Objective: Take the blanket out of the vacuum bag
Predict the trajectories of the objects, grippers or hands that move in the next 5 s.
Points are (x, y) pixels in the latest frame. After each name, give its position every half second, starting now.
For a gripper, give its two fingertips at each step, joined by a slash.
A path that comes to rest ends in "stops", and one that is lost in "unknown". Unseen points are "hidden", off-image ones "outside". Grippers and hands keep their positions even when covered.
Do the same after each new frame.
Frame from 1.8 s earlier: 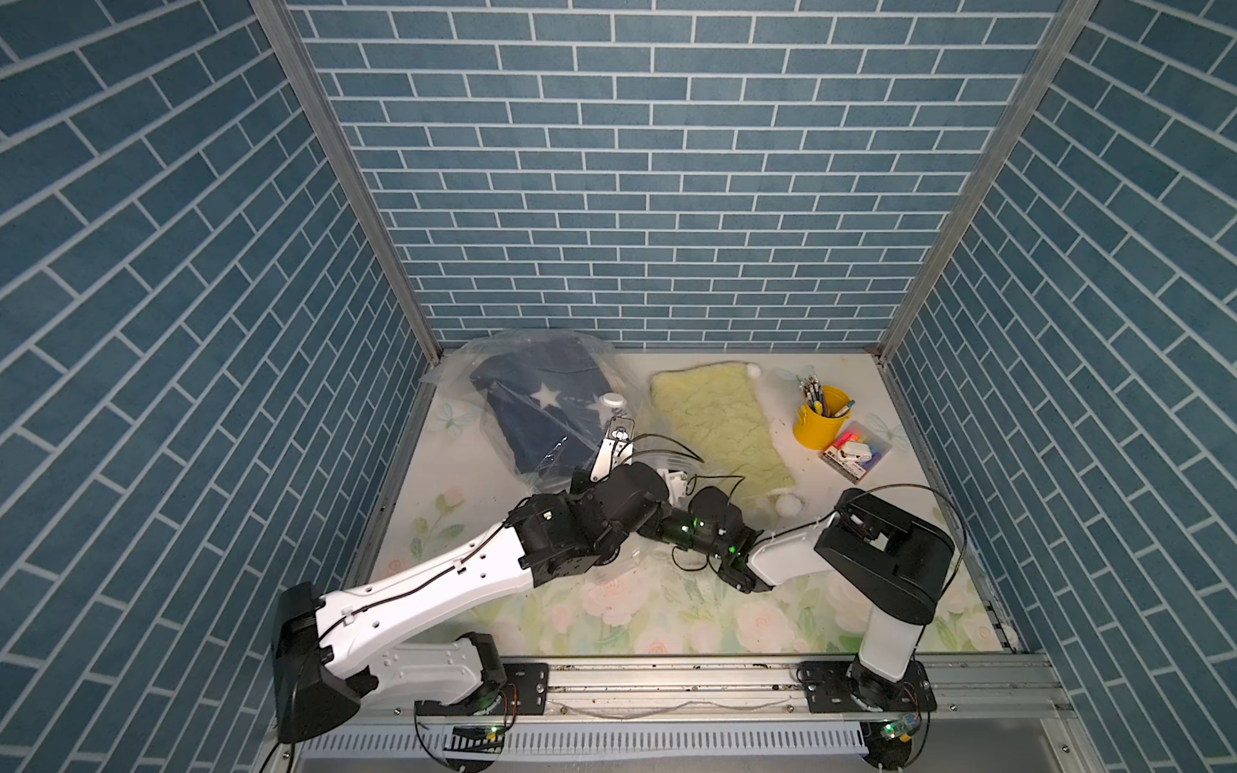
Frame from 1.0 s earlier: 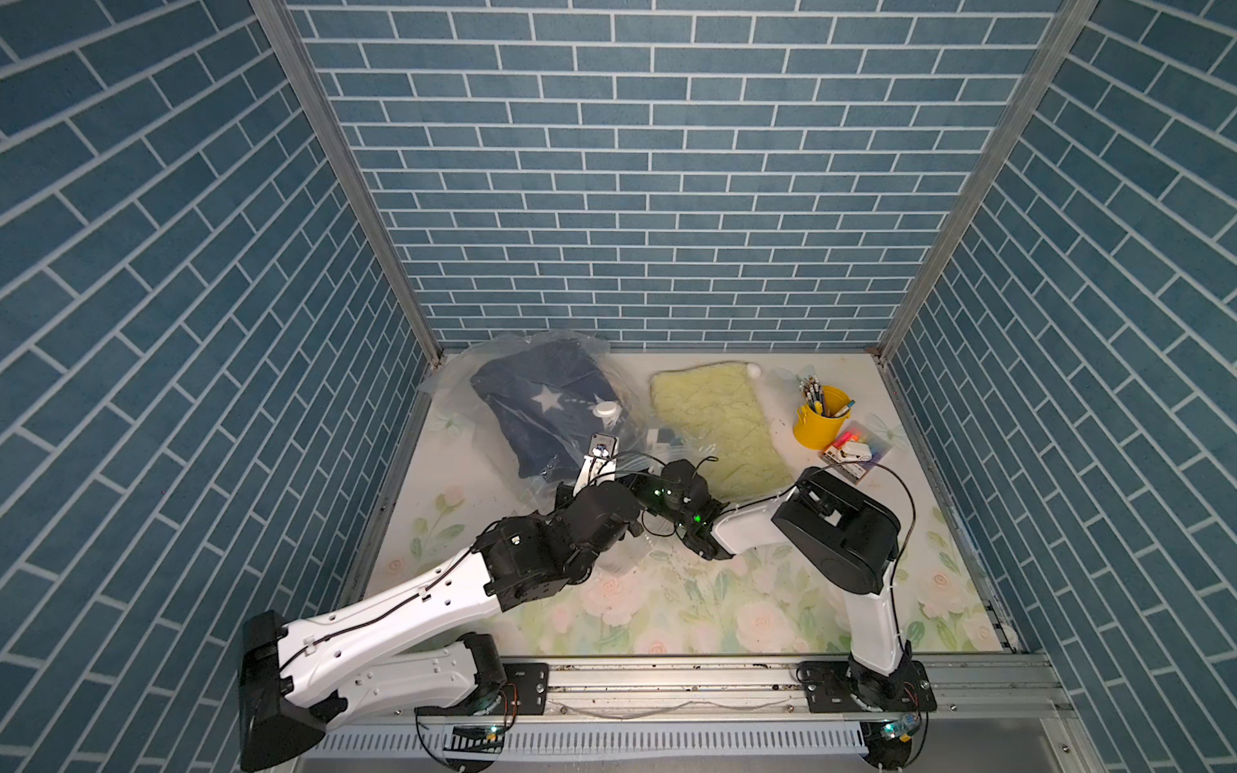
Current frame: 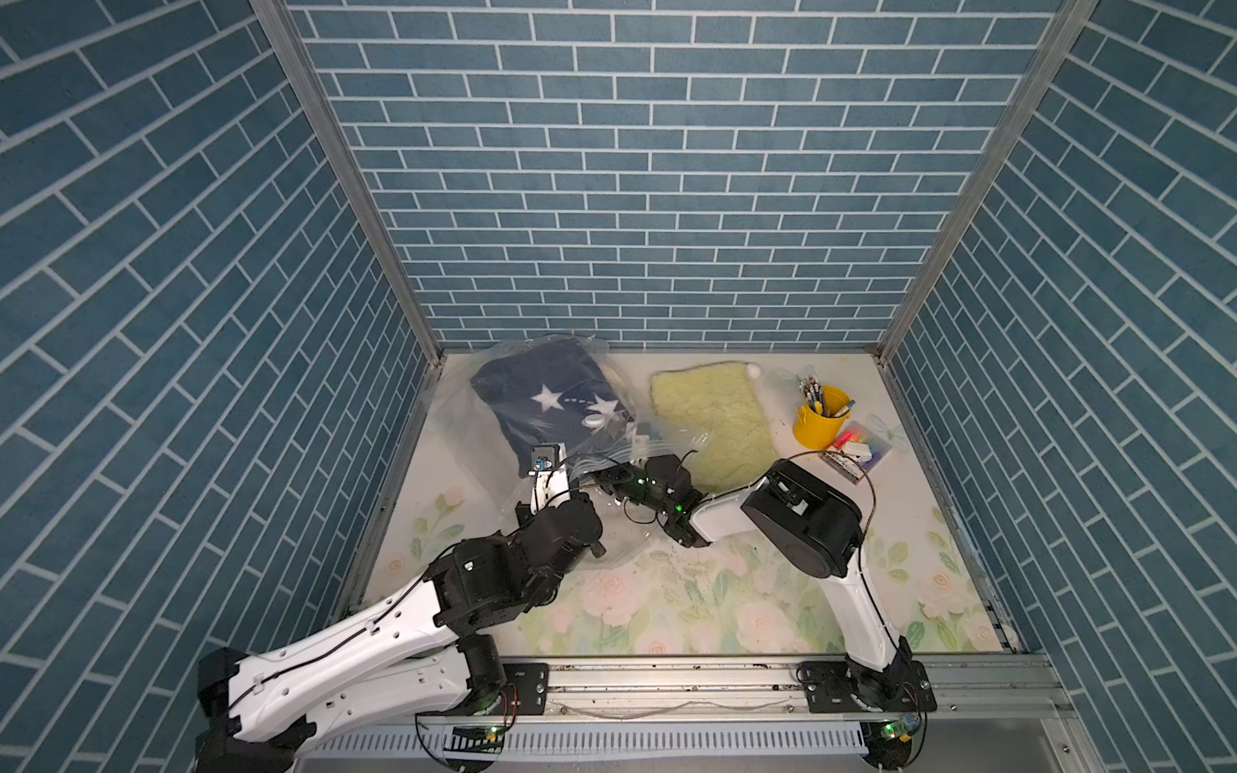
robot's right gripper: (579, 454)/(582, 458) (575, 440)/(575, 441) (578, 437)/(581, 441) (579, 445)/(585, 454) (575, 439)/(582, 451) (570, 432)/(578, 444) (572, 434)/(575, 438) (575, 428)/(575, 429) (577, 427)/(579, 429) (574, 430)/(583, 441) (575, 429)/(586, 442)

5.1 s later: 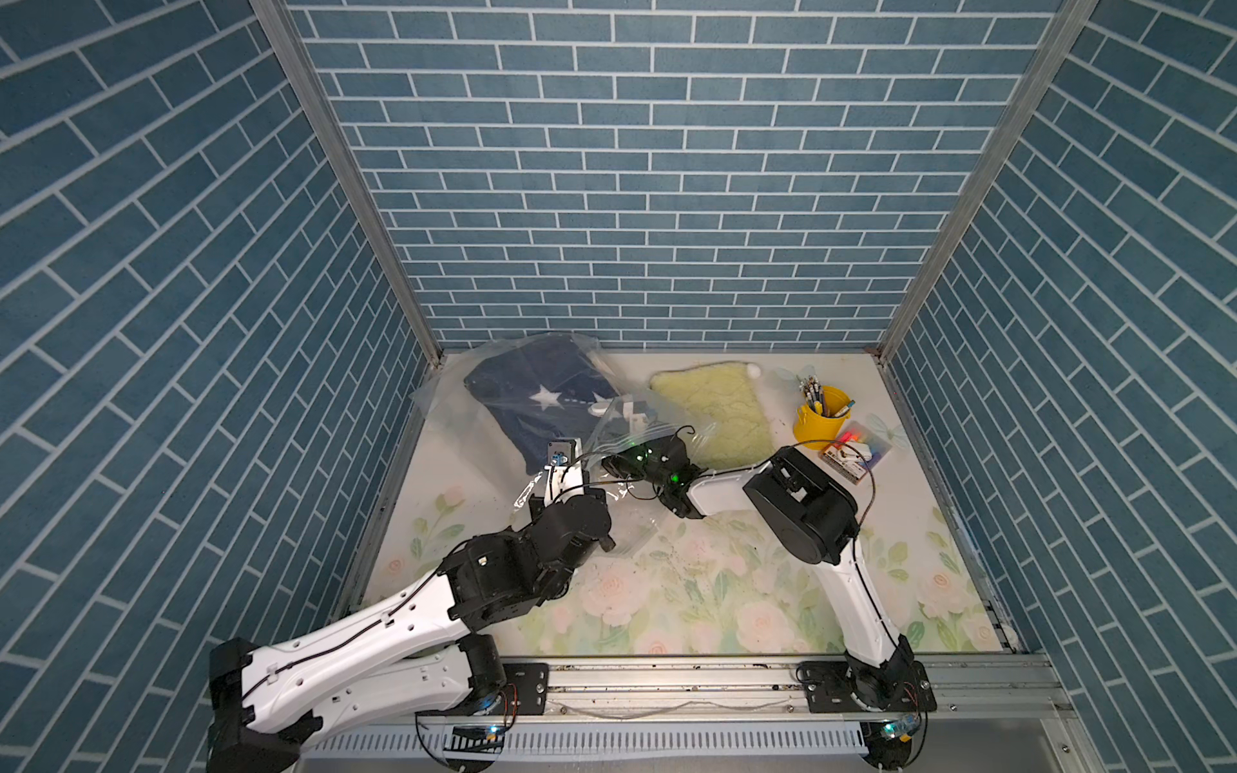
navy blanket with white stars: (545, 398) (545, 398) (545, 398) (544, 398) (542, 396) (542, 400) (553, 422) (578, 452) (626, 487) (673, 460) (726, 385)
robot's right gripper: (576, 432)/(588, 446) (582, 443)/(594, 456) (576, 424)/(587, 438) (578, 434)/(590, 447) (569, 421)/(572, 426) (570, 414)/(571, 415) (584, 458)/(584, 459) (613, 475)/(613, 475) (646, 480)/(646, 480) (676, 424)/(676, 424) (746, 327)/(746, 327)

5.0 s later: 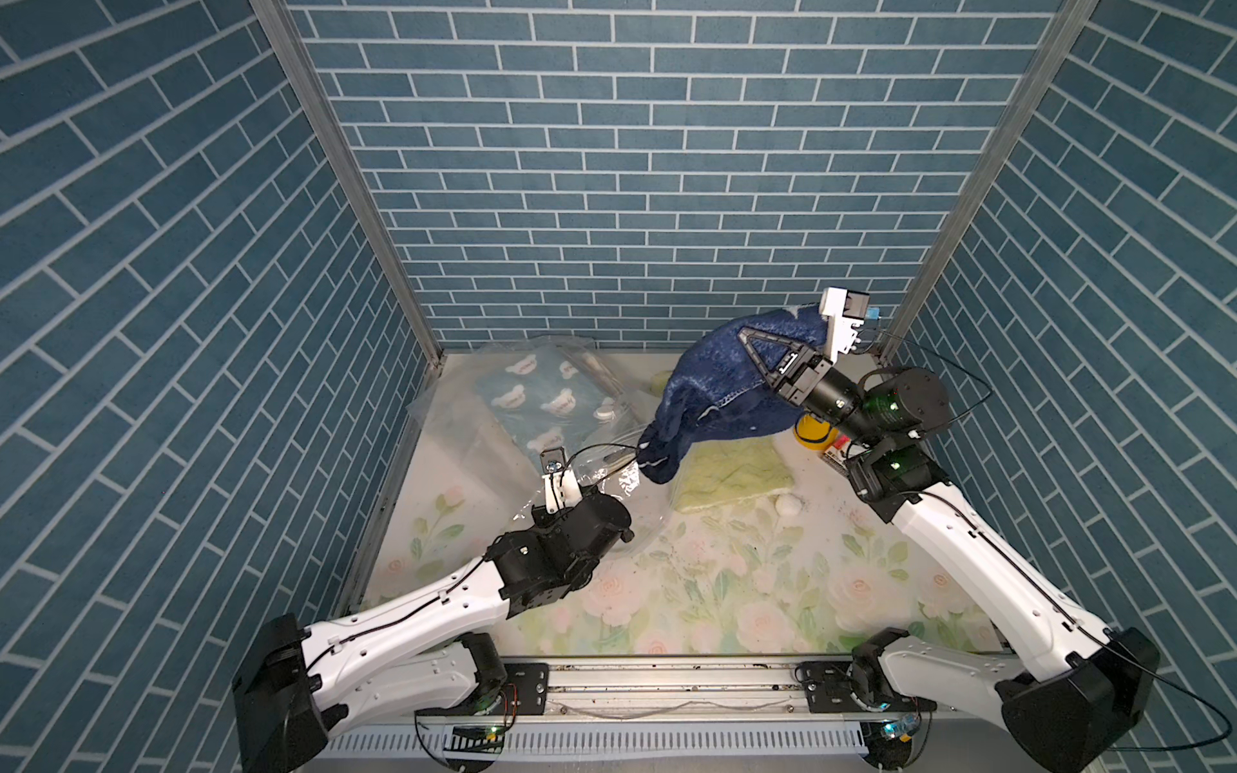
navy blanket with white stars: (725, 385) (735, 389) (728, 396) (724, 336) (720, 311) (717, 386) (720, 388) (727, 417) (732, 429) stops
robot's left gripper: (571, 479)/(572, 479) (529, 484)/(530, 483) (492, 483)/(493, 482) (505, 482)/(506, 481) (508, 480)/(509, 479) stops
robot's right gripper: (741, 331)/(741, 330) (752, 340)/(752, 341) (741, 342)/(741, 342) (731, 295)/(731, 296) (732, 300)/(732, 301) (710, 373)/(711, 374) (723, 386)/(724, 387) (728, 450)/(729, 451) (744, 471)/(763, 481) (743, 436)/(762, 438) (689, 371)/(715, 369)

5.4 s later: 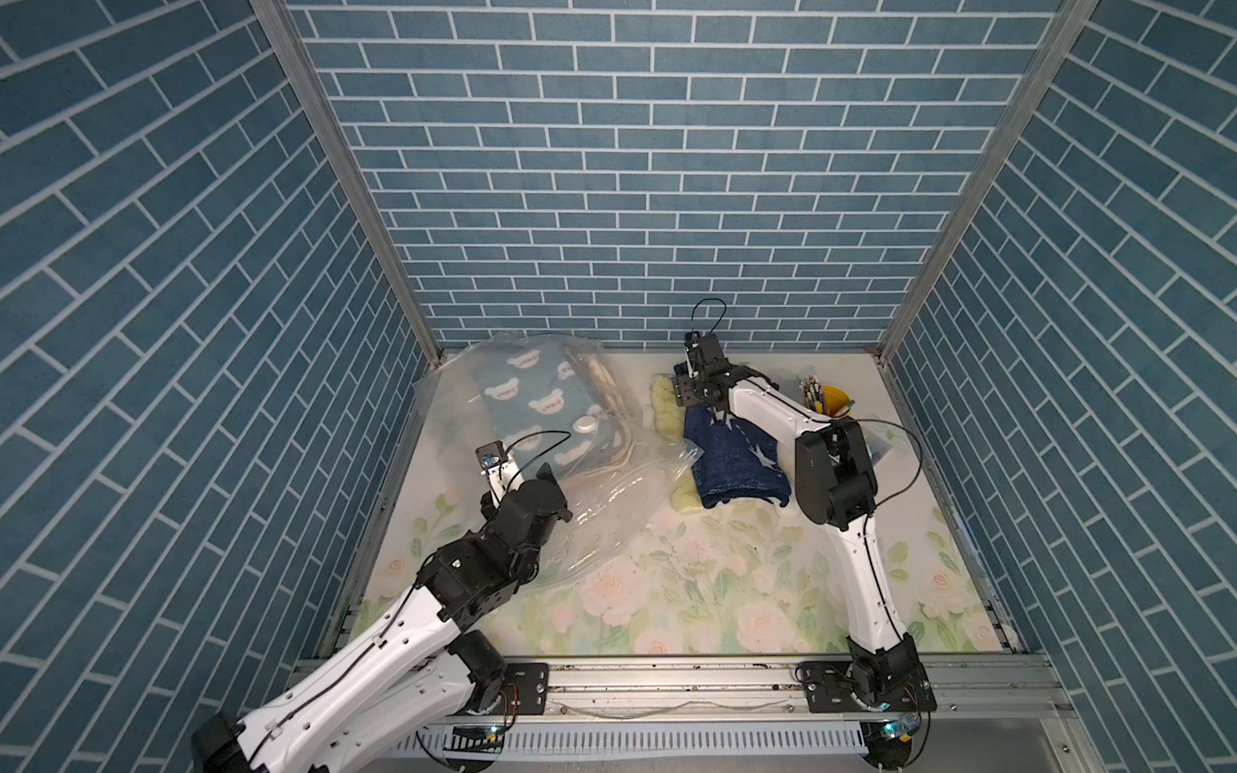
robot's left gripper: (514, 481)/(549, 468) (542, 494)/(589, 491) (536, 500)/(583, 496) (542, 498)/(590, 494) (549, 498)/(596, 494) (558, 494)/(604, 491) (567, 498)/(612, 496) (570, 503)/(614, 504) (568, 502)/(612, 502) (570, 501)/(614, 502) (575, 508)/(620, 511)
robot's right gripper: (679, 388)/(709, 380) (695, 387)/(697, 387) (697, 365)/(700, 364) (673, 375)/(696, 369) (708, 399)/(735, 394) (763, 458)/(794, 462) (746, 467)/(769, 471) (752, 471)/(753, 472) (769, 444)/(770, 445) (778, 457)/(799, 464) (723, 473)/(742, 470)

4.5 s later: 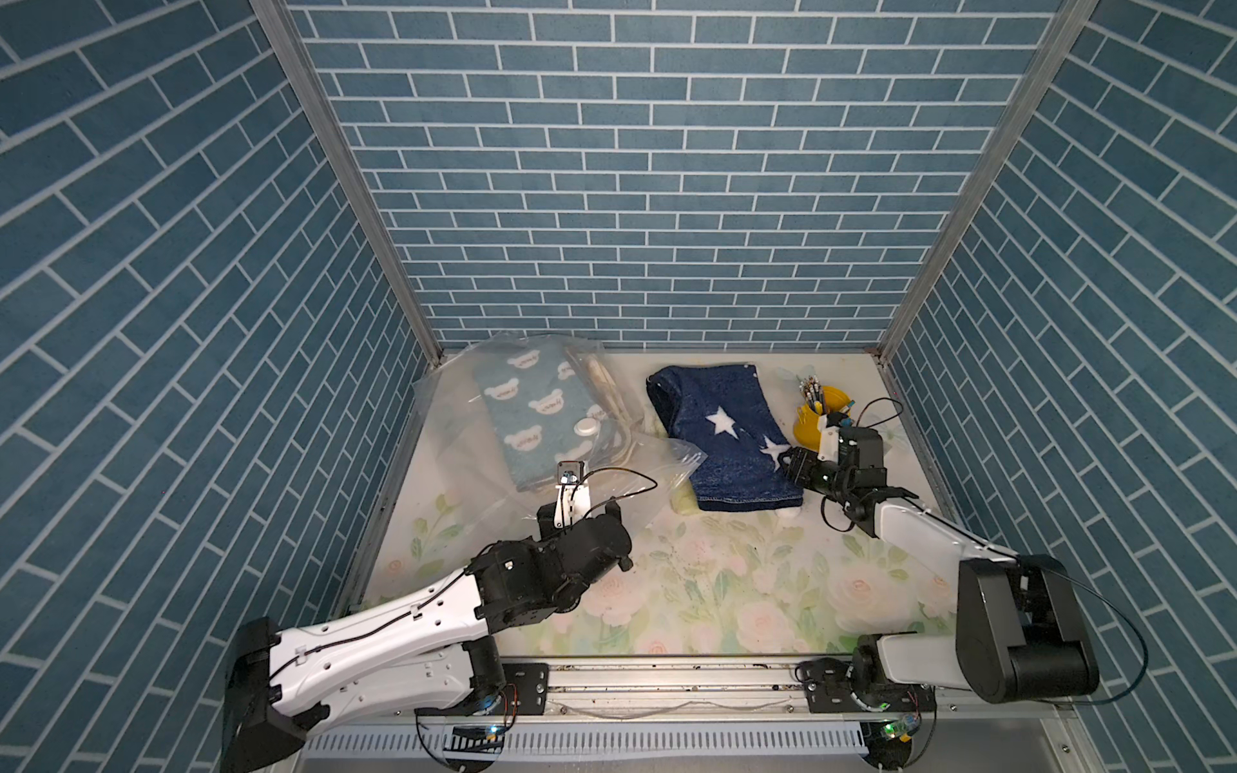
robot's left gripper: (570, 501)/(614, 502) (575, 508)/(620, 511) (573, 521)/(620, 534) (556, 506)/(565, 507) (549, 485)/(551, 485) stops
robot's right gripper: (778, 457)/(799, 464) (723, 473)/(742, 470) (716, 483)/(739, 478) (710, 486)/(732, 481) (693, 488)/(724, 475) (702, 481)/(724, 471) (707, 460)/(710, 459) (712, 453)/(715, 452) (703, 476)/(726, 465) (710, 475)/(724, 469) (715, 452)/(717, 451)

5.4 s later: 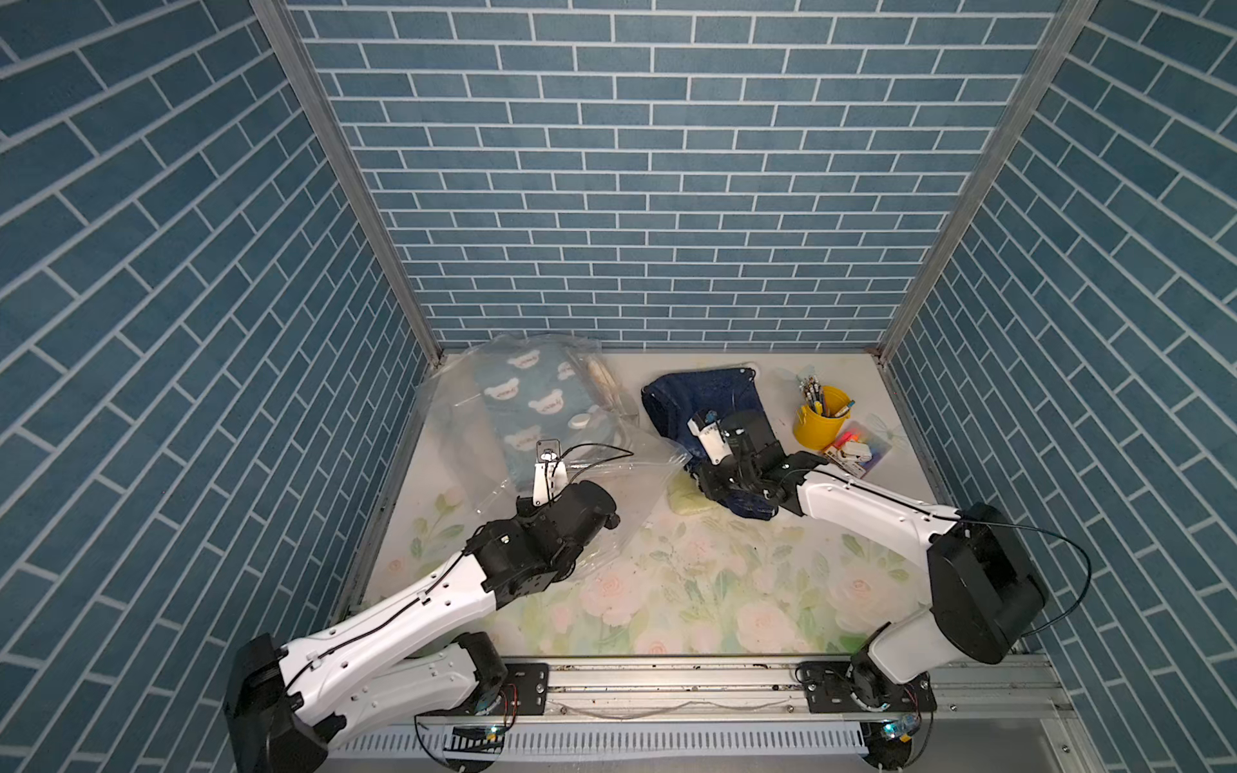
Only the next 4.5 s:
robot's left gripper: (555, 482)/(557, 482) (551, 480)/(553, 479) (546, 477)/(548, 477) (547, 475)/(549, 475) (552, 475)/(554, 474) (554, 475)/(556, 475) (555, 473)/(557, 473) (553, 473)/(554, 473) (528, 476)/(529, 475) (533, 482)/(534, 481)
robot's right gripper: (695, 469)/(698, 468) (678, 487)/(694, 476) (685, 470)/(690, 468) (720, 442)/(739, 438) (763, 456)/(786, 458) (761, 455)/(761, 455) (779, 439)/(780, 439) (782, 445)/(789, 445) (705, 413)/(707, 412) (653, 387)/(666, 383)

